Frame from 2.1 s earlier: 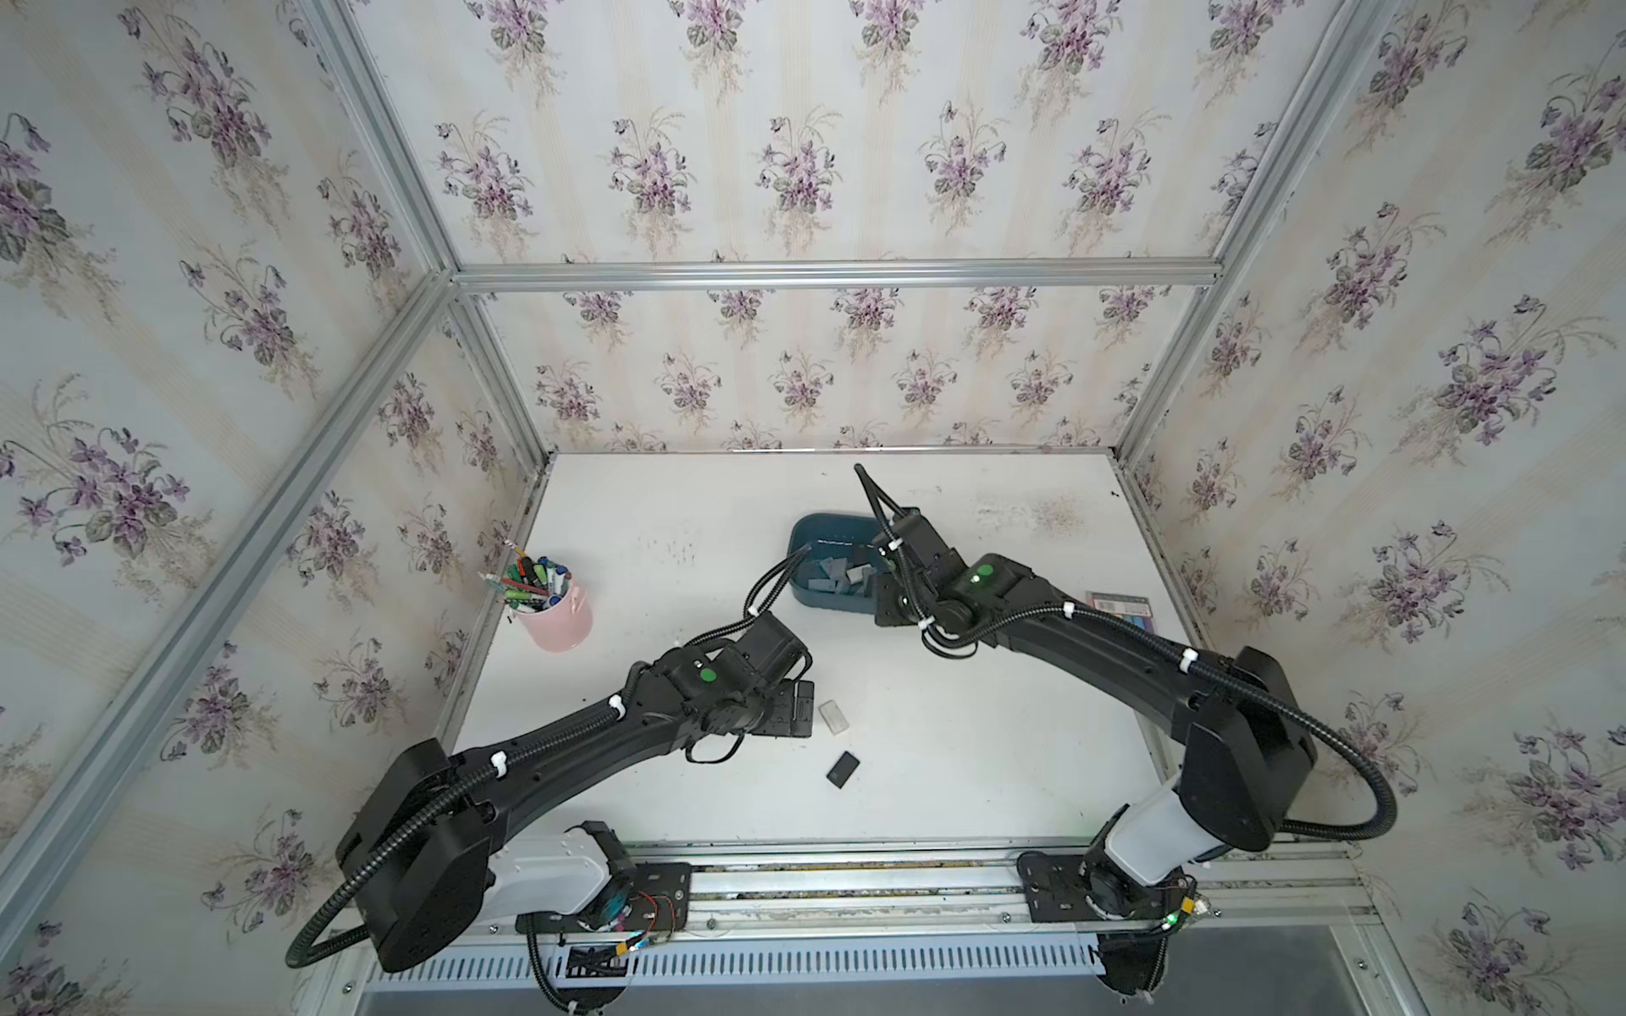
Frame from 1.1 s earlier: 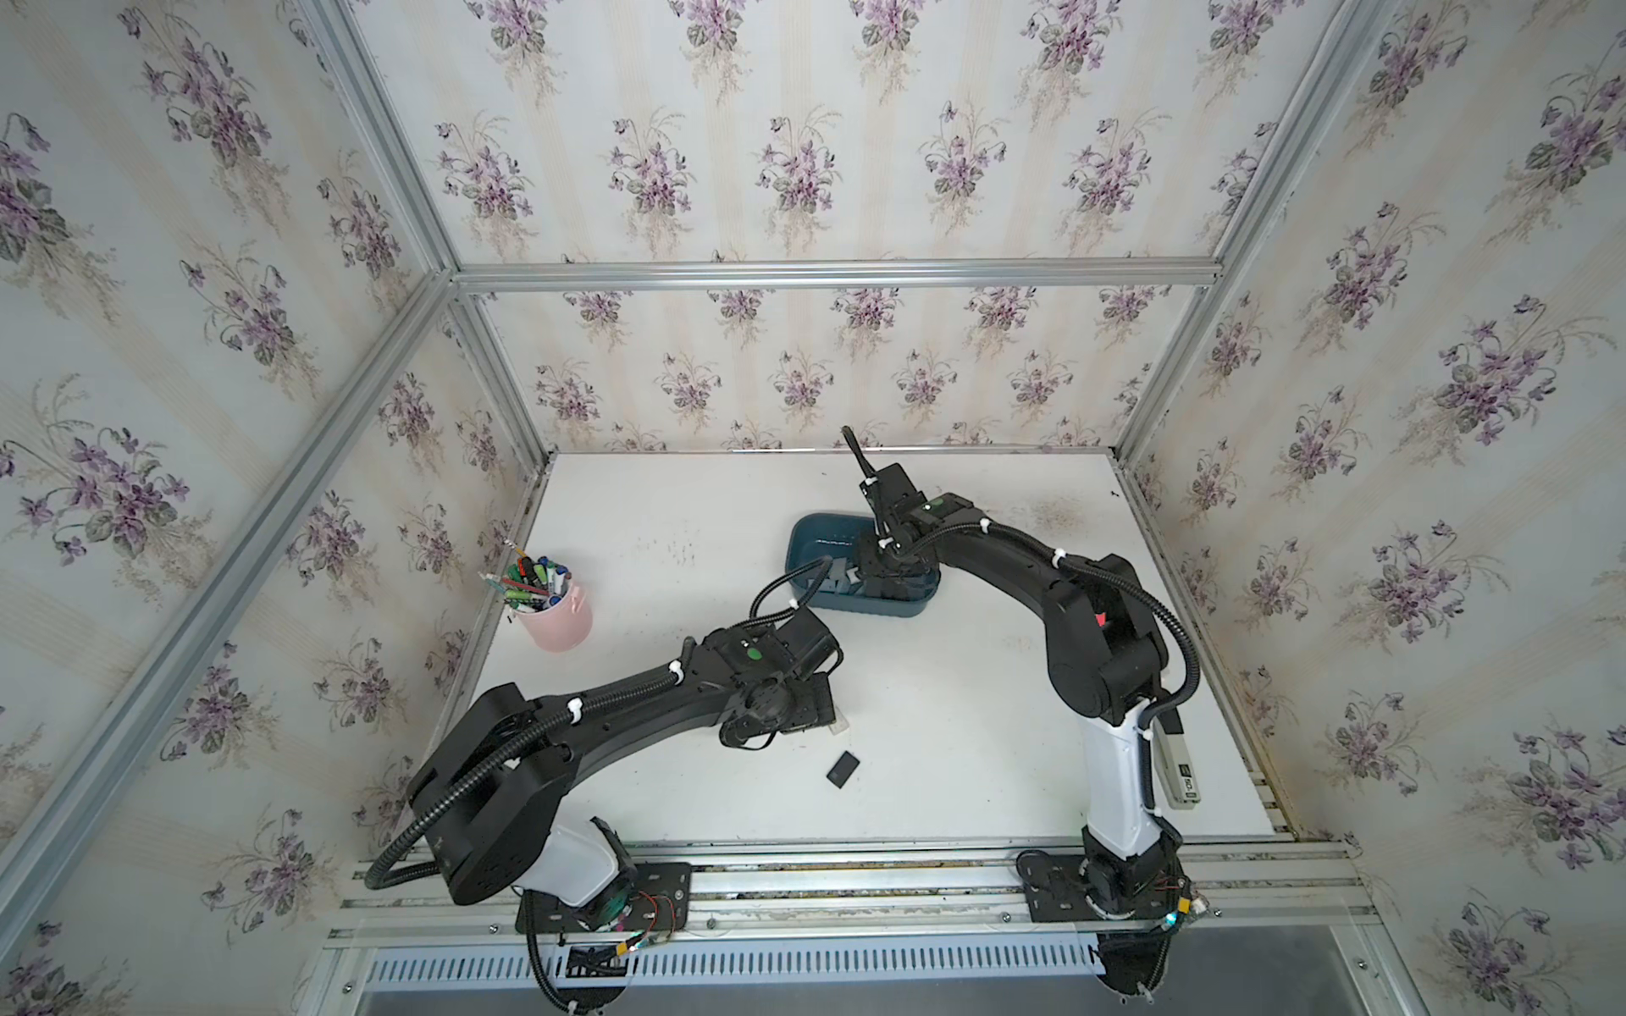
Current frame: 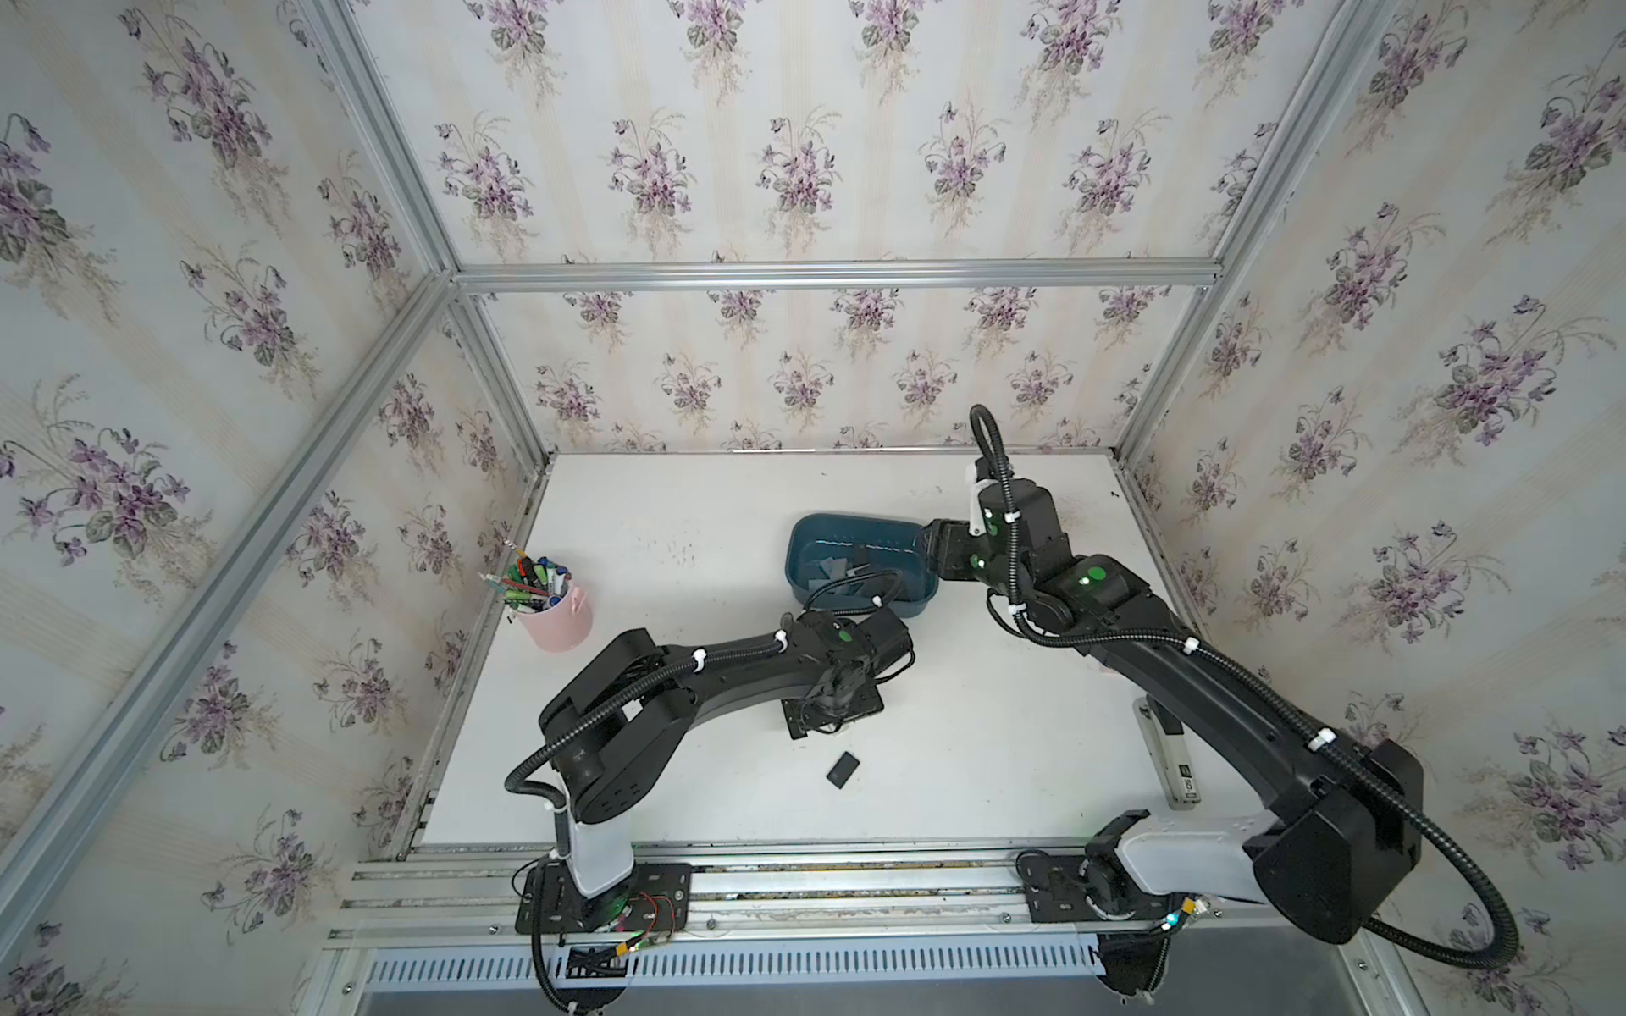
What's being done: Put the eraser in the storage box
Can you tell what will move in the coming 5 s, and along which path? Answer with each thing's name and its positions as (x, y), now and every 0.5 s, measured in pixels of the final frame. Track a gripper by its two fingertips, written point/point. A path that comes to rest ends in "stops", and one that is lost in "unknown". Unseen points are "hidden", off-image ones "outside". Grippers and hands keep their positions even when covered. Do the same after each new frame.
left gripper: (803, 734)/(859, 711) (810, 732)/(854, 714) (814, 730)/(848, 715) (817, 729)/(843, 716) (821, 719)/(844, 706) (831, 626)/(852, 617) (839, 587)/(860, 579) stops
right gripper: (927, 566)/(927, 526) (932, 574)/(932, 533) (931, 575)/(931, 534) (930, 576)/(930, 536) (935, 579)/(935, 538) (952, 585)/(943, 541) (963, 599)/(953, 551) (966, 608)/(953, 562) (963, 611)/(950, 565) stops

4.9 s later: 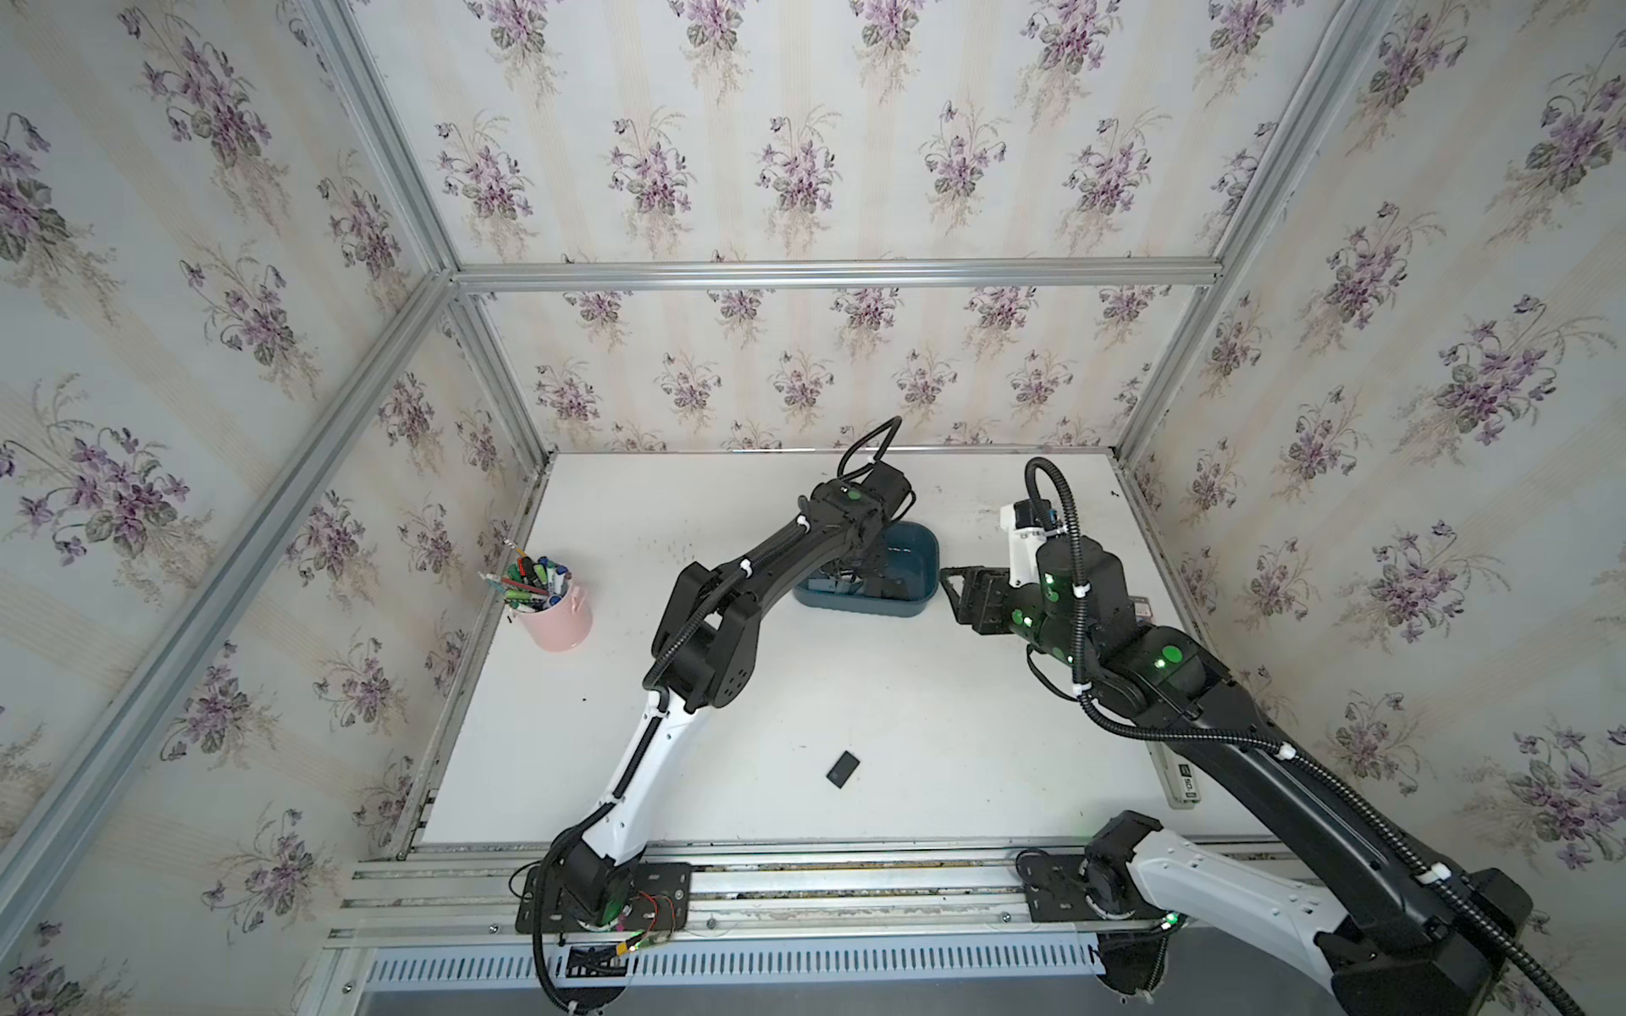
left gripper: (836, 582)/(866, 574) (836, 582)/(866, 574) (856, 582)/(889, 574) (856, 581)/(889, 576) (818, 572)/(853, 575) (765, 617)/(803, 610) (729, 679)/(770, 667) (720, 689)/(759, 676) stops
right gripper: (955, 615)/(940, 569) (955, 617)/(940, 571) (953, 620)/(938, 571) (950, 625)/(934, 577) (932, 661)/(911, 615) (887, 785)/(864, 744) (851, 825)/(830, 782) (840, 820)/(817, 778) (836, 807)/(813, 766) (837, 812)/(816, 775) (842, 809)/(826, 786)

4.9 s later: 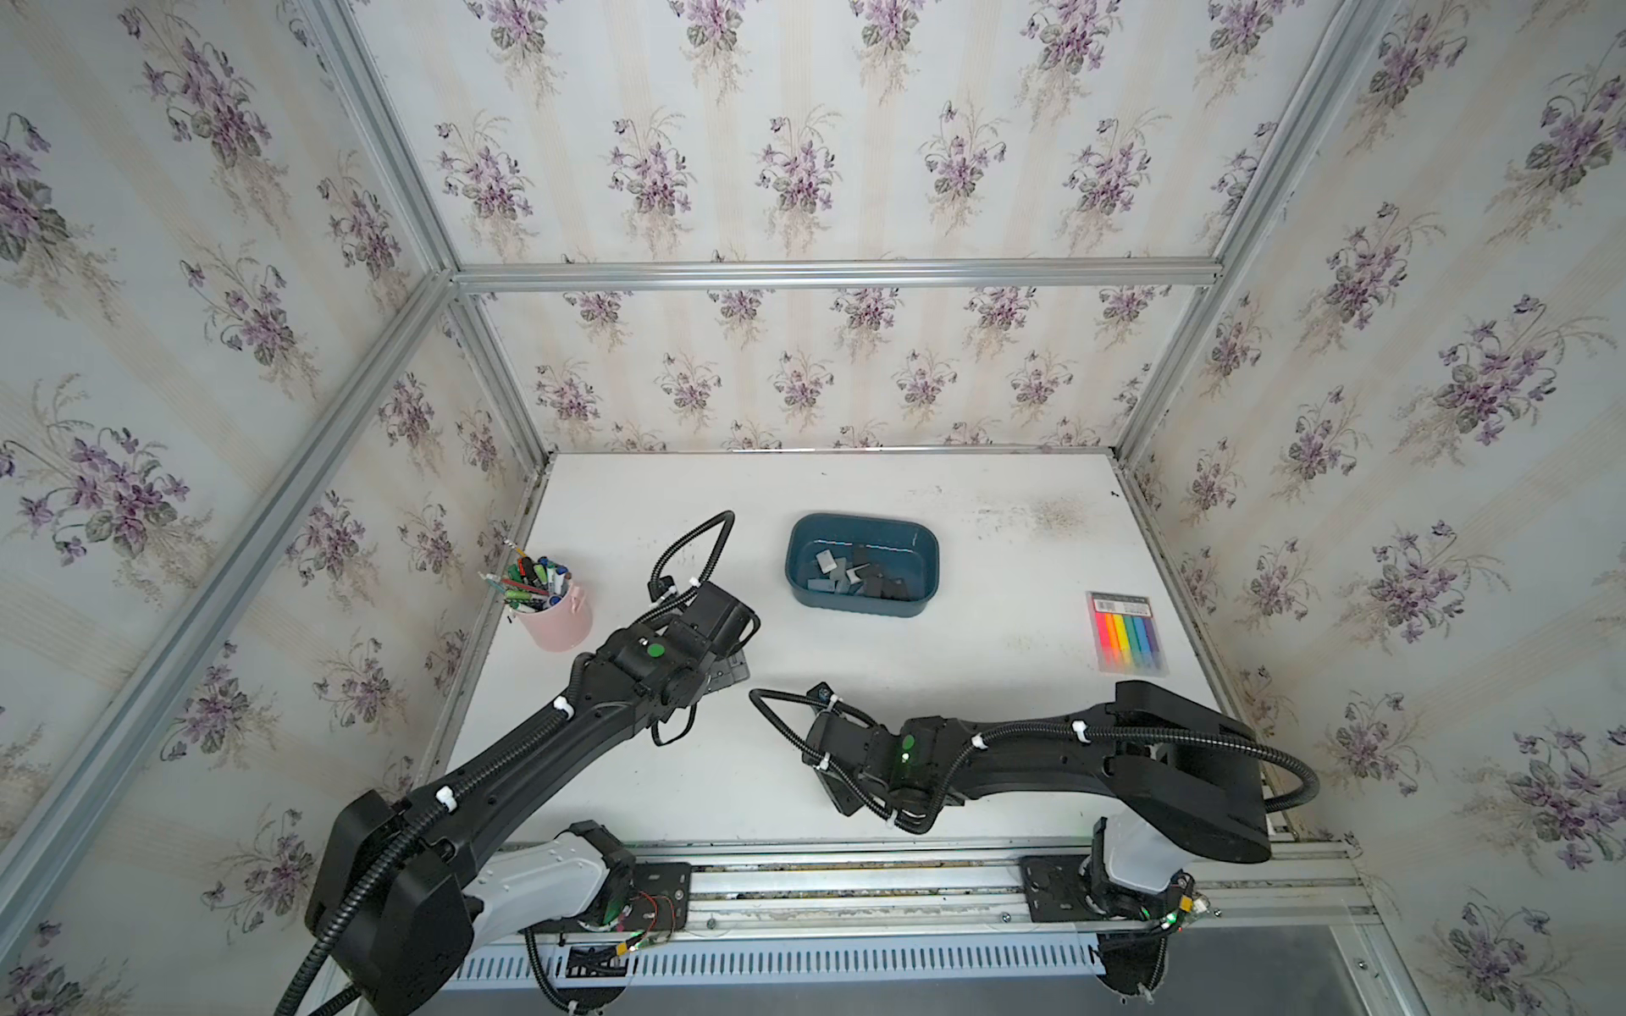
right gripper: (841, 808)/(826, 785) (846, 815)/(828, 790) (846, 738)/(831, 711) (846, 660)/(833, 632) (844, 660)/(831, 629) (842, 660)/(829, 625) (833, 666)/(819, 628) (813, 673)/(800, 640) (816, 665)/(805, 640) (823, 655)/(813, 630) (849, 587)/(841, 564)

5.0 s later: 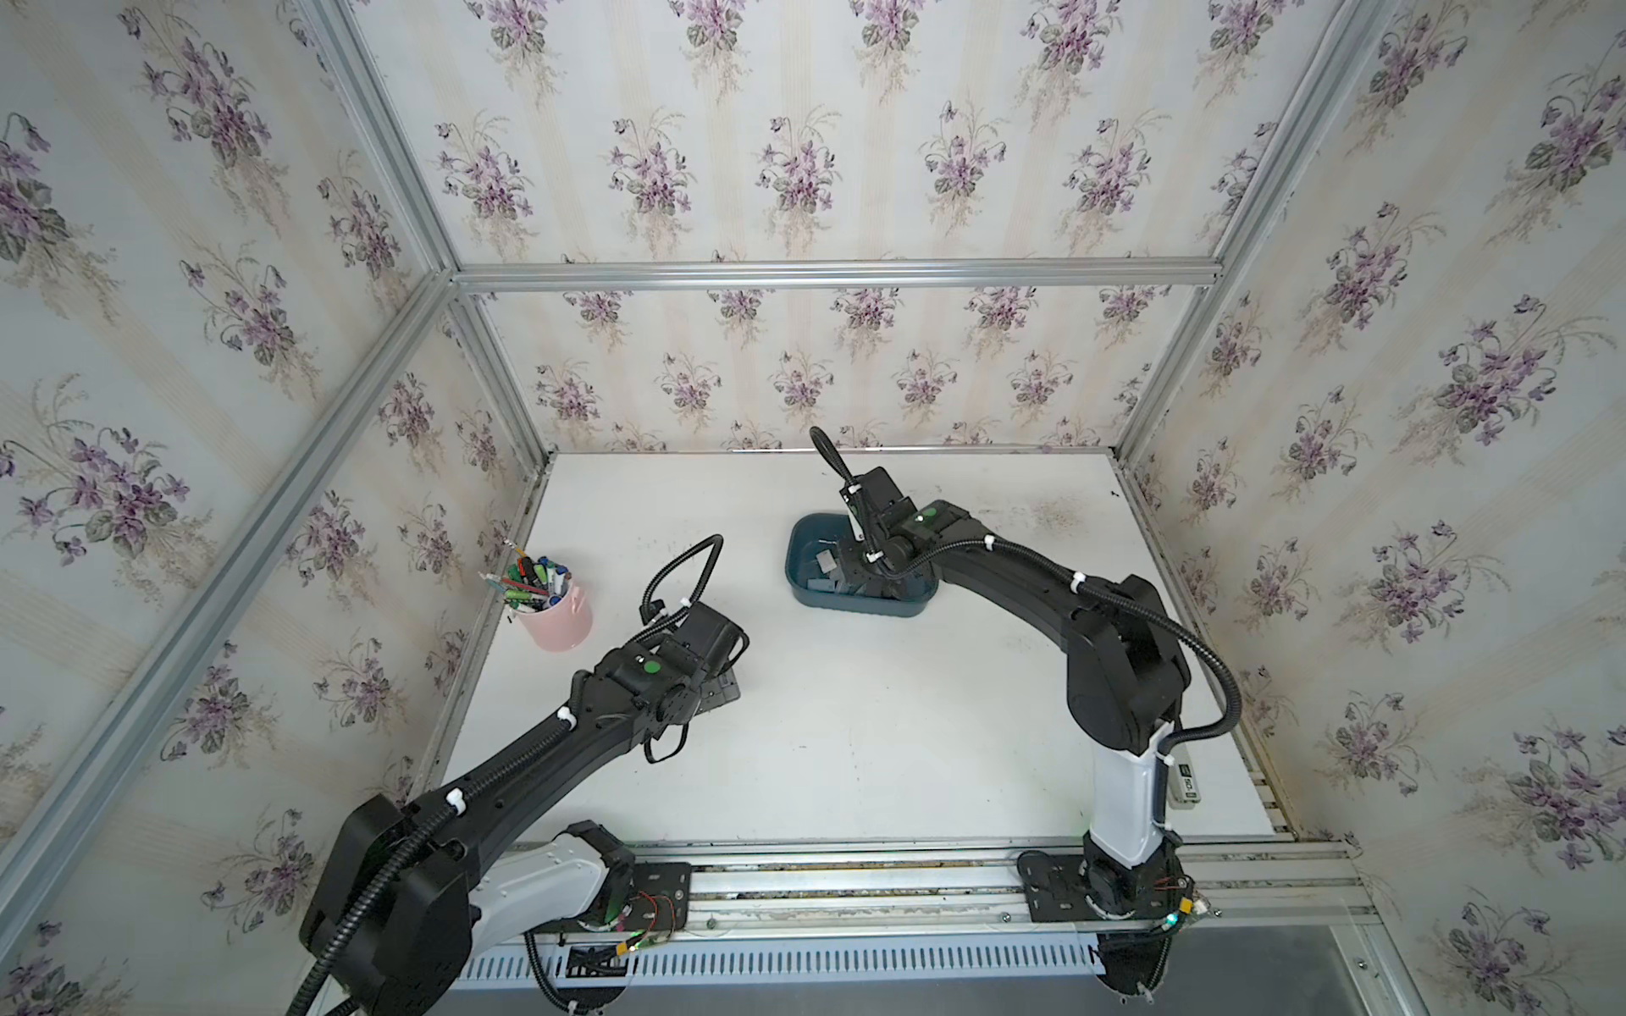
left gripper: (699, 711)/(739, 696) (700, 713)/(741, 698) (701, 712)/(742, 697) (700, 706)/(741, 691) (695, 689)/(734, 678) (685, 660)/(722, 658) (632, 625)/(713, 627) (586, 606)/(692, 599) stops
right gripper: (849, 587)/(841, 564) (850, 587)/(843, 564) (851, 588)/(842, 560) (864, 584)/(857, 546) (897, 581)/(898, 536) (948, 587)/(959, 536) (1003, 608)/(1023, 559) (1024, 627)/(1045, 582) stops

